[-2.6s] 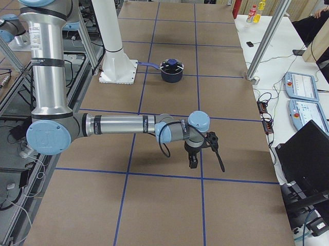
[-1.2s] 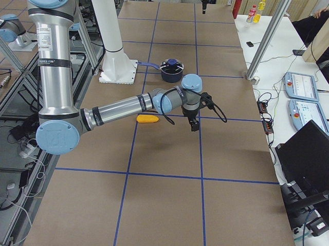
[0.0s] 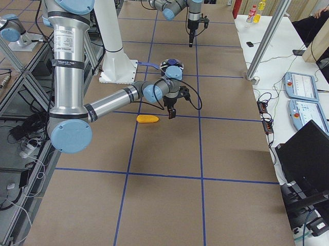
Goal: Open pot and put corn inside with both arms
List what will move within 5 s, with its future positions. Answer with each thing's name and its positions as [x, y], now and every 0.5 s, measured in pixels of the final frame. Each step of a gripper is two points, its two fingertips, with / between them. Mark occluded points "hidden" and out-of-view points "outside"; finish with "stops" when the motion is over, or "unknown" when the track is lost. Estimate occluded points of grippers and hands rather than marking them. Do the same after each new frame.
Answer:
robot's left gripper: [192, 40]/[191, 46] [186, 47]/[184, 53] [182, 51]/[178, 57] [180, 53]/[176, 59] [179, 54]/[175, 60] [178, 56]/[174, 62] stops
robot's right gripper: [166, 106]/[171, 118] [159, 110]/[164, 121] [154, 108]/[159, 118] [151, 108]/[155, 118] [148, 109]/[151, 119] [146, 109]/[149, 120] [145, 111]/[147, 121] [142, 112]/[145, 122] [141, 113]/[144, 123] [141, 115]/[144, 123] [142, 116]/[145, 123]

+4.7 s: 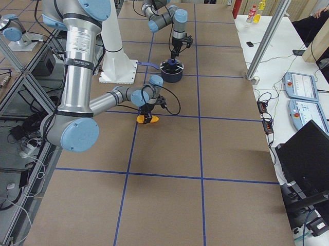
yellow corn cob: [148, 119] [148, 119] [149, 119] [151, 118] [153, 116] [155, 113] [155, 113] [155, 113] [157, 107] [162, 97] [166, 87]
glass lid with blue knob: [172, 66] [172, 66] [172, 66] [172, 66] [172, 66] [172, 66] [172, 66] [172, 65] [175, 64] [179, 61] [183, 58]
robot's left gripper: [177, 56]/[173, 62] [177, 56]/[173, 62] [177, 56]/[173, 62] [177, 56]/[173, 62] [175, 57]/[171, 63] [174, 59]/[169, 65] [173, 60]/[170, 65] [173, 61]/[170, 65] [174, 60]/[170, 65] [176, 58]/[173, 63] [183, 53]/[180, 57]
robot's right gripper: [142, 116]/[145, 123] [142, 117]/[144, 123] [143, 118]/[145, 123] [146, 118]/[148, 123] [149, 113]/[151, 118] [149, 112]/[152, 117] [149, 112]/[152, 117] [149, 112]/[152, 118] [150, 111]/[152, 116] [154, 104]/[156, 109] [162, 84]/[164, 89]

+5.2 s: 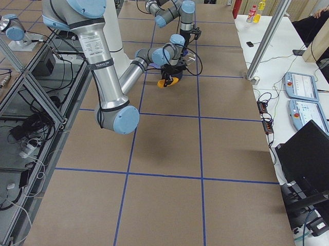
yellow corn cob: [168, 82] [170, 74] [172, 67] [173, 65] [172, 68] [172, 72] stops
glass lid with blue knob: [185, 57] [188, 50] [191, 43] [193, 39] [193, 39] [193, 38] [191, 35] [189, 33] [188, 33] [189, 34] [190, 35]
robot's left gripper: [186, 50]/[183, 54] [190, 43]/[187, 46] [193, 36]/[190, 39] [194, 33]/[190, 36] [194, 33]/[190, 36] [194, 33]/[190, 36] [194, 27]/[190, 30] [191, 26]/[187, 28] [190, 26]/[186, 29] [190, 28]/[187, 31] [191, 29]/[187, 31]
robot's right gripper: [163, 78]/[166, 83] [167, 68]/[169, 72] [169, 64]/[172, 68] [169, 61]/[171, 65] [167, 61]/[169, 66] [168, 56]/[171, 66] [180, 57]/[183, 67] [187, 68]/[191, 78] [187, 71]/[192, 81] stops

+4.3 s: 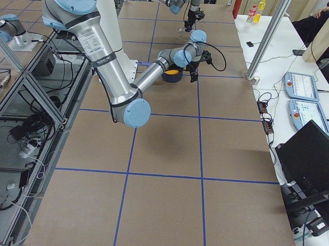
robot's left gripper: [190, 27]/[186, 30] [191, 29]/[187, 31] [191, 29]/[188, 32] [192, 29]/[188, 32] [193, 28]/[188, 32] [197, 17]/[193, 21] [197, 1]/[194, 6] outside outside stops
robot's right gripper: [187, 71]/[192, 82] [187, 72]/[192, 82] [187, 72]/[192, 82] [187, 72]/[192, 82] [187, 72]/[192, 82] [191, 72]/[195, 82] [196, 76]/[200, 86] [199, 90]/[203, 100] [195, 112]/[197, 125] [185, 133]/[187, 148] [176, 143]/[175, 160]

